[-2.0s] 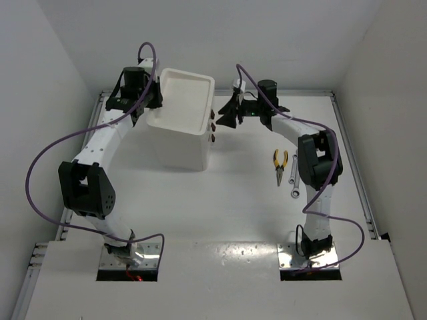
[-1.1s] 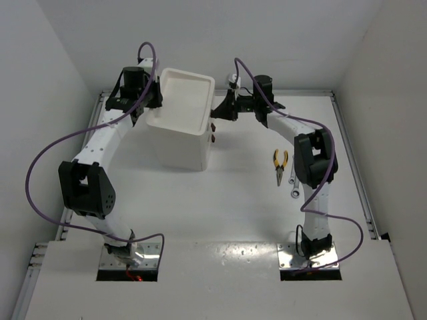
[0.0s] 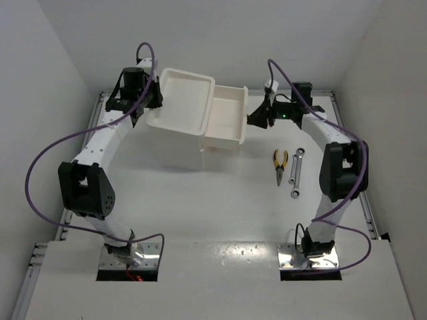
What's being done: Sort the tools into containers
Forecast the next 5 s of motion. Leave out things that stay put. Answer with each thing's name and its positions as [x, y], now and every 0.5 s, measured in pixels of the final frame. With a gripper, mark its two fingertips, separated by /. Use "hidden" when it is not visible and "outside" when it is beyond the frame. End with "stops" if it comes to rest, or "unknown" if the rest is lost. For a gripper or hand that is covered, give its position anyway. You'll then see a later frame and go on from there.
yellow-handled pliers: [280, 166] [280, 166] [280, 166] [280, 166] [280, 166] [279, 167] [273, 137] [249, 85] [229, 115] stops
robot's right gripper: [248, 122]/[250, 118] [268, 119]/[272, 117] [279, 157]/[284, 158] [281, 158]/[287, 159] [282, 158]/[289, 159] [285, 161]/[285, 161] [280, 129]/[280, 129] [255, 80]/[255, 80] [232, 96]/[240, 102] [251, 84]/[251, 84] [250, 126]/[250, 126]

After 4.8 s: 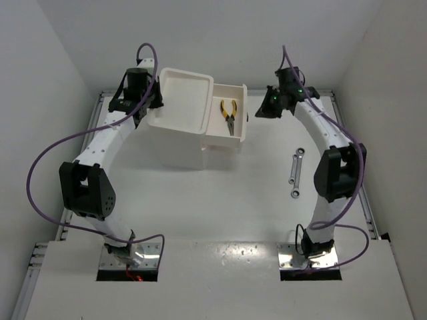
white top drawer: [223, 115] [215, 113] [197, 111] [189, 110] stops
robot's left gripper: [157, 98]/[160, 98] [158, 98]/[161, 98] [158, 98]/[161, 98] [157, 98]/[161, 98] [156, 98]/[170, 98] [153, 94]/[169, 94] [127, 71]/[155, 68] [120, 92]/[147, 89] [117, 93]/[144, 88] [119, 95]/[145, 91] [120, 96]/[146, 91]
robot's right gripper: [257, 114]/[257, 114] [242, 124]/[242, 124] [219, 120]/[219, 120] [211, 119]/[212, 120] [221, 117]/[234, 116] [248, 118]/[268, 116] [282, 148]/[298, 150] [298, 174]/[305, 176] [298, 167]/[305, 169] [297, 169]/[304, 170] [297, 172]/[303, 174]

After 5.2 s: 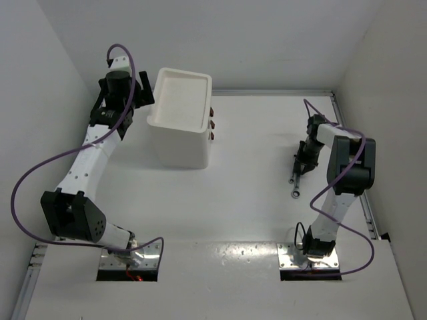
large silver wrench: [298, 173] [294, 175] [283, 149] [246, 100] [203, 86] [187, 92] [184, 97] [181, 106] stops
robot's left gripper: [120, 96]/[146, 91] [121, 97]/[146, 93] [124, 99]/[149, 95] [122, 99]/[147, 96] [124, 100]/[149, 97] [124, 100]/[148, 98] [123, 100]/[148, 98] [123, 101]/[148, 99] [124, 102]/[148, 100] [119, 101]/[145, 99] [116, 92]/[143, 90]
robot's right gripper: [297, 172]/[302, 174] [293, 173]/[294, 174] [285, 153]/[286, 153] [244, 92]/[245, 93] [200, 85]/[200, 85] [185, 93]/[185, 94] [183, 98]/[184, 98] [176, 97]/[182, 99] [197, 82]/[205, 84] [270, 138]/[279, 140] [285, 167]/[294, 170]

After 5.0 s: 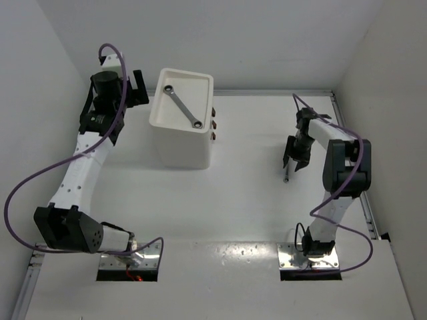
small silver wrench: [287, 168] [287, 168] [280, 163] [263, 133] [237, 79] [206, 77] [196, 88] [191, 93] stops
robot's left gripper: [115, 91]/[142, 89] [109, 85]/[137, 81] [105, 84]/[133, 79] [112, 93]/[139, 90] [115, 97]/[142, 95] [115, 100]/[142, 98] [111, 102]/[138, 99] [109, 103]/[136, 99] [109, 105]/[135, 102] stops
robot's right gripper: [285, 167]/[294, 170] [283, 166]/[291, 168] [285, 167]/[286, 167] [268, 138]/[268, 138] [243, 71]/[243, 71] [201, 77]/[201, 77] [196, 88]/[196, 88] [190, 92]/[190, 92] [190, 97]/[190, 97] [193, 89]/[193, 89] [190, 90]/[193, 90]

